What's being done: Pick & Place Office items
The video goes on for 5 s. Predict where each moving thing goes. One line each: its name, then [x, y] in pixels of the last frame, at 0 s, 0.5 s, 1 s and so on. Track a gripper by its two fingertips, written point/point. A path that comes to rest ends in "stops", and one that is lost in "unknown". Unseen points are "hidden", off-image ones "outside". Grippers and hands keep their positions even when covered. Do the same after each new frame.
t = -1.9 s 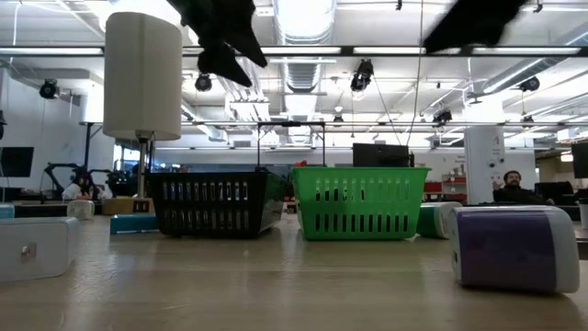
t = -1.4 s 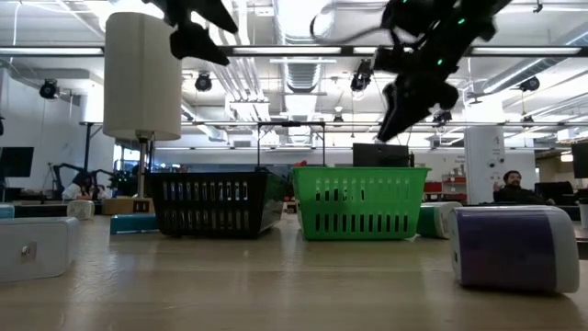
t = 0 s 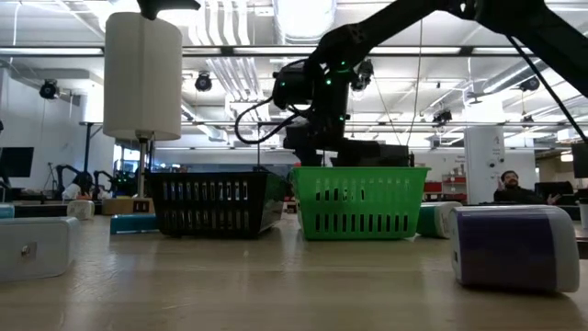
robot's right gripper: [333, 194]/[312, 189] [331, 191]/[310, 186] [334, 197]/[312, 192] [331, 199]/[306, 192] [331, 210]/[305, 204] [329, 212]/[305, 207] [327, 212]/[306, 207] [322, 211]/[309, 208] [322, 211]/[307, 207] stops

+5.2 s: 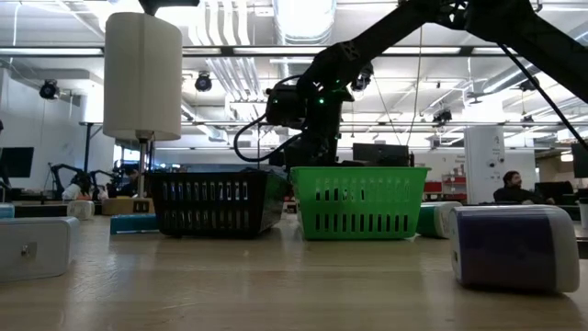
robot's right gripper: [323, 212]/[303, 207] [323, 213]/[303, 207] [322, 212]/[304, 207] [326, 212]/[306, 207] [325, 212]/[306, 207] [323, 211]/[305, 207] [319, 211]/[305, 207] [338, 199]/[324, 197] [342, 211]/[325, 209] [348, 210]/[332, 208] [350, 205]/[334, 203]

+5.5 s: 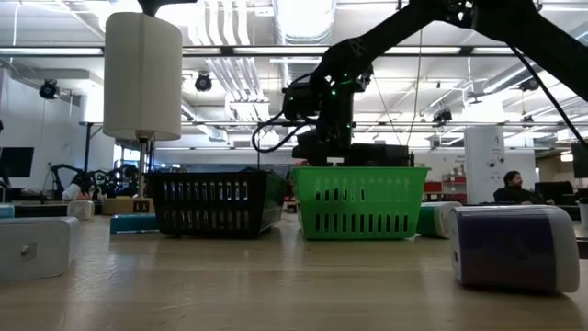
robot's right gripper: [341, 199]/[325, 196] [337, 200]/[313, 195] [342, 207]/[318, 202] [339, 211]/[315, 206] [341, 211]/[318, 206] [343, 209]/[322, 205] [348, 210]/[327, 207] [352, 210]/[331, 208] [348, 210]/[335, 209] [351, 208]/[339, 208] [346, 154]/[342, 160]

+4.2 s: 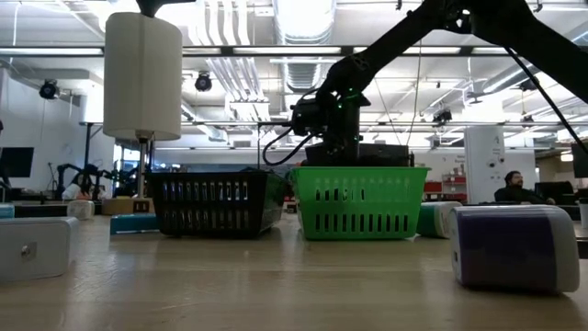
robot's left gripper: [197, 0]/outside [197, 0]/outside outside [206, 9]/outside outside [238, 7]/outside [239, 12]/outside stops
robot's right gripper: [349, 211]/[337, 210] [349, 186]/[338, 186] [346, 126]/[344, 137] [376, 120]/[382, 127] [386, 95]/[391, 109] [363, 62]/[363, 77] [351, 11]/[351, 33] outside/[360, 15] outside/[361, 16] [359, 2]/[361, 18] [359, 5]/[361, 20]

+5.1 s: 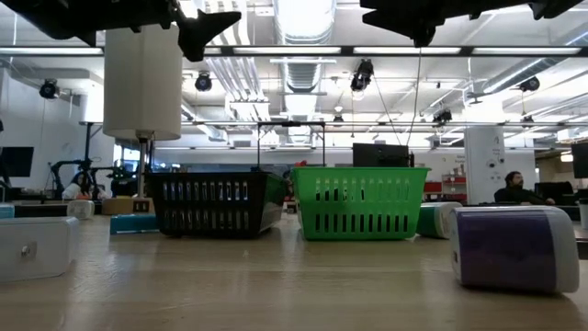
robot's left gripper: [241, 15]/outside [257, 85]/[266, 60] [291, 132]/[303, 121] [326, 164]/[339, 156] [326, 173]/[339, 166] [297, 175]/[304, 168] [269, 182]/[257, 183] [275, 191]/[263, 194] [271, 205]/[259, 208] [269, 210]/[264, 212] [269, 176]/[265, 178]
robot's right gripper: [359, 5]/[361, 20] [359, 6]/[361, 21] [361, 5]/[363, 20] [370, 5]/[371, 21] [375, 5]/[376, 20] [376, 14]/[377, 28] [379, 25]/[379, 36] [381, 19]/[381, 30] [380, 22]/[380, 33] stops

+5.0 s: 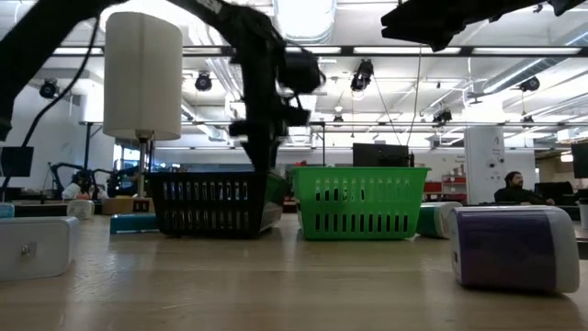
robot's left gripper: [269, 176]/[265, 178] [236, 121]/[230, 120] [234, 117]/[227, 110] [232, 134]/[220, 123] [232, 136]/[220, 125] [231, 136]/[220, 125] [216, 143]/[202, 131] [200, 149]/[183, 139] [192, 153]/[173, 143] [188, 153]/[169, 142] [188, 153]/[168, 142]
robot's right gripper: [381, 24]/[381, 35] [382, 31]/[382, 41] [386, 45]/[385, 53] [386, 45]/[385, 54] [391, 64]/[390, 70] [385, 118]/[385, 119] [348, 133]/[349, 134] [358, 173]/[354, 172] [357, 195]/[351, 196] [350, 195]/[343, 195] [346, 195]/[340, 194]

